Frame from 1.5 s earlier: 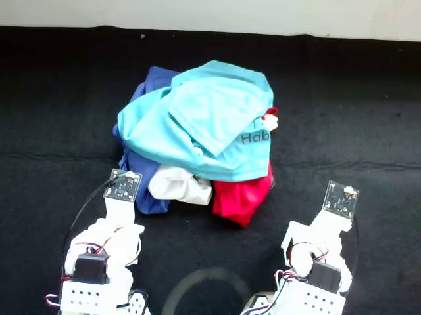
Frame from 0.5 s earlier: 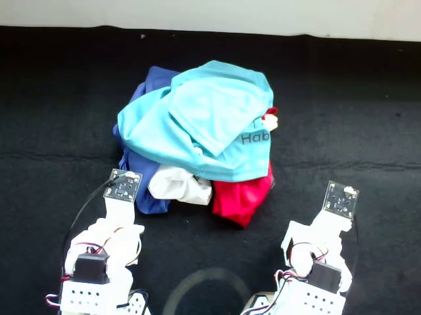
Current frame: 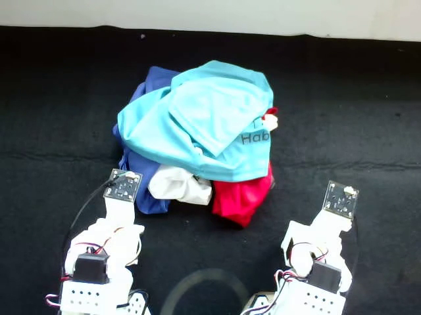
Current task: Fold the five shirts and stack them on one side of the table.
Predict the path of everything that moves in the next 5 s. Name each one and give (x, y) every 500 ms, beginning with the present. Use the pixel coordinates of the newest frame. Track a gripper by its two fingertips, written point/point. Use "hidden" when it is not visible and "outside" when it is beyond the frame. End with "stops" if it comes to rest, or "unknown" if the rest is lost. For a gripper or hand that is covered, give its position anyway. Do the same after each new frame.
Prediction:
light blue shirt: (203, 123) (203, 123) (203, 123) (203, 123) (203, 123) (203, 123) (203, 124) (208, 128) (156, 130) (90, 135) (61, 148)
dark blue shirt: (151, 139) (151, 139) (151, 139) (151, 139) (151, 139) (151, 139) (151, 139) (151, 141) (125, 146) (87, 151) (58, 151)
white shirt: (196, 167) (196, 167) (196, 167) (196, 167) (196, 167) (196, 167) (196, 167) (193, 170) (153, 176) (101, 186) (72, 199)
red shirt: (241, 173) (241, 173) (241, 173) (241, 173) (241, 173) (241, 173) (240, 174) (237, 177) (210, 179) (172, 183) (138, 191)
dark gray shirt: hidden hidden hidden hidden hidden hidden hidden hidden hidden (186, 161) (156, 167)
left gripper: (121, 230)/(128, 231) (120, 225)/(128, 227) (120, 221)/(129, 222) (105, 209)/(129, 209) (86, 195)/(129, 195) (106, 166)/(153, 170) (144, 140)/(183, 147) (159, 157)/(176, 160) (93, 151)/(102, 152) (21, 138)/(30, 138) outside

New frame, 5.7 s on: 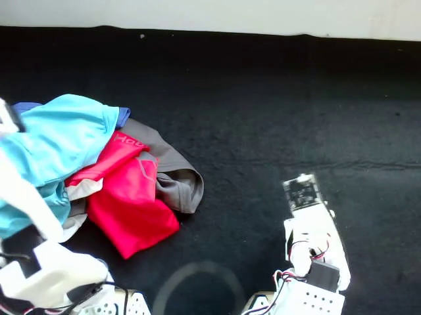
light blue shirt: (46, 157) (45, 160) (45, 160) (43, 159) (36, 145) (31, 140) (31, 142) (31, 142) (38, 149) (39, 162) (38, 166)
dark blue shirt: (45, 154) (43, 157) (43, 157) (43, 157) (43, 154) (42, 152) (42, 152) (42, 152) (42, 154) (40, 162) (39, 164)
white shirt: (59, 206) (59, 206) (58, 206) (55, 207) (49, 211) (47, 215) (47, 215) (47, 215) (51, 211) stops
red shirt: (124, 194) (124, 194) (124, 194) (114, 194) (61, 188) (29, 189) (29, 194) (32, 195) (77, 186) (129, 178) (131, 173)
dark gray shirt: (143, 169) (143, 169) (143, 169) (141, 169) (132, 171) (126, 172) (128, 171) (132, 170) (184, 135) (224, 123) (236, 124)
left gripper: (0, 148)/(24, 129) (71, 176)/(114, 171) (93, 186)/(126, 183) (106, 183)/(127, 184) (36, 192)/(43, 188) outside outside (0, 222)/(13, 206) (13, 188)/(51, 173) (107, 167)/(142, 169) (90, 168)/(111, 170)
right gripper: (303, 222)/(326, 217) (303, 196)/(342, 190) (303, 157)/(348, 154) (282, 152)/(321, 146) (247, 159)/(282, 146) (187, 171)/(215, 156) (163, 168)/(182, 157) (174, 152)/(183, 146) (251, 96)/(258, 95) (298, 85)/(306, 86) (318, 83)/(326, 85)

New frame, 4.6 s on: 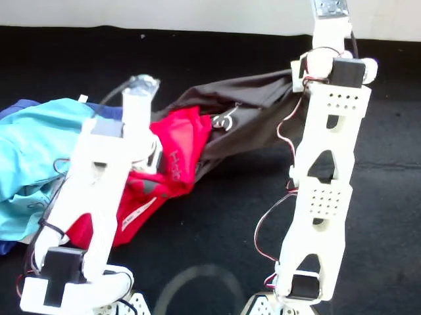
light blue shirt: (39, 164) (38, 166) (31, 177) (28, 184) stops
dark blue shirt: (39, 164) (39, 164) (36, 170) (34, 173) stops
red shirt: (137, 176) (129, 172) (93, 164) (71, 161) stops
dark gray shirt: (230, 122) (238, 124) (247, 125) (254, 132) (258, 139) (258, 139) (258, 139) (262, 137) (266, 131) (260, 112) (278, 108)
left gripper: (128, 165)/(162, 171) (81, 169)/(98, 170) outside outside (3, 158)/(12, 139) (16, 163)/(39, 147) (29, 167)/(66, 155) (35, 167)/(75, 156) (41, 165)/(82, 154) (53, 161)/(94, 153) (72, 154)/(115, 150)
right gripper: (304, 84)/(312, 85) (322, 83)/(330, 85) (346, 84)/(354, 87) (348, 86)/(367, 91) (319, 93)/(352, 99) (246, 116)/(273, 114) (173, 138)/(194, 128) (175, 117)/(188, 109) (198, 79)/(205, 76) (233, 26)/(241, 23) (308, 21)/(317, 21)

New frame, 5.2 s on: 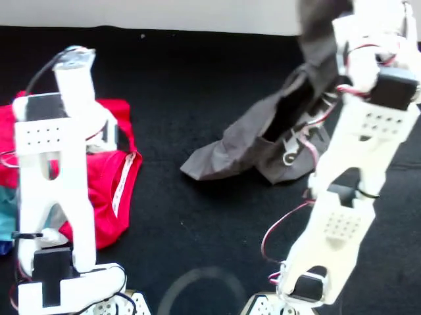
dark gray shirt: (289, 115) (299, 135) (299, 139) (305, 143) (307, 143) (307, 143) (307, 143) (309, 142) (317, 138) (335, 129) (362, 141)
left gripper: (86, 150)/(129, 148) (93, 148)/(137, 148) (98, 158)/(138, 158) (99, 161)/(139, 161) (88, 165)/(129, 161) (44, 163)/(90, 150) (42, 173)/(85, 160) (41, 177)/(83, 164) (41, 177)/(83, 164) (57, 160)/(103, 151) (143, 145)/(183, 151)
right gripper: (342, 26)/(351, 28) (372, 79)/(380, 81) (370, 98)/(390, 105) (371, 94)/(404, 106) (323, 96)/(365, 101) (219, 177)/(249, 162) (207, 187)/(230, 174) (212, 178)/(224, 170) (231, 150)/(239, 146) (326, 128)/(334, 129) outside

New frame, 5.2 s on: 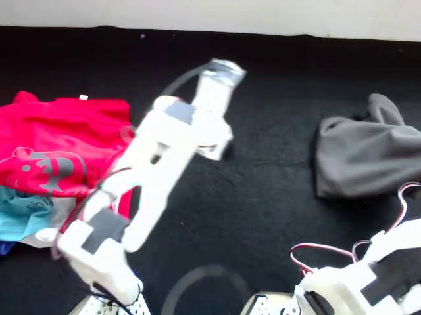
dark gray shirt: (372, 152) (374, 155) (374, 155) (375, 157) (328, 127) (282, 85) (263, 125) (255, 146) (256, 146) (257, 147) (258, 141)
left gripper: (192, 143)/(228, 157) (279, 164)/(310, 181) (316, 179)/(347, 196) (320, 175)/(326, 179) (233, 116)/(240, 119) (176, 71)/(185, 73) (182, 100)/(191, 103) (188, 130)/(197, 132) (192, 143)/(206, 149) (196, 156)/(214, 165) (195, 132)/(205, 135)
right gripper: outside outside outside outside (407, 102)/(414, 106) (396, 60)/(405, 63) (368, 99)/(376, 101) (353, 127)/(360, 130) (353, 129)/(360, 131) (353, 130)/(360, 133) (349, 137)/(357, 139)

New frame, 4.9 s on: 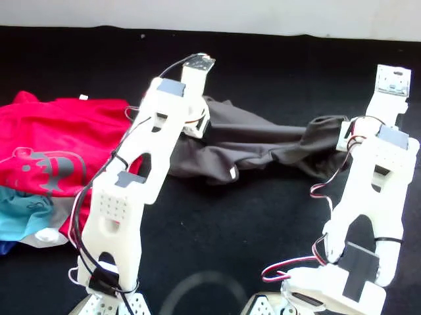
dark gray shirt: (257, 143) (262, 134) (263, 133) (263, 133) (263, 133) (273, 127) (285, 120) (292, 118) (281, 137) (269, 155) (263, 162)
left gripper: (195, 139)/(203, 142) (192, 104)/(213, 108) (201, 125)/(226, 135) (214, 160)/(239, 176) (208, 170)/(219, 175) (196, 156)/(204, 160) (183, 136)/(191, 141) (173, 125)/(183, 130) (179, 145)/(194, 153) (185, 165)/(205, 175) (179, 161)/(205, 173)
right gripper: (346, 138)/(354, 140) (359, 132)/(367, 135) (362, 131)/(370, 134) (363, 131)/(371, 134) (363, 131)/(371, 134) (376, 117)/(384, 119) (392, 99)/(401, 101) (401, 90)/(409, 93) (377, 121)/(386, 124) (354, 152)/(362, 154) (345, 164)/(353, 167)

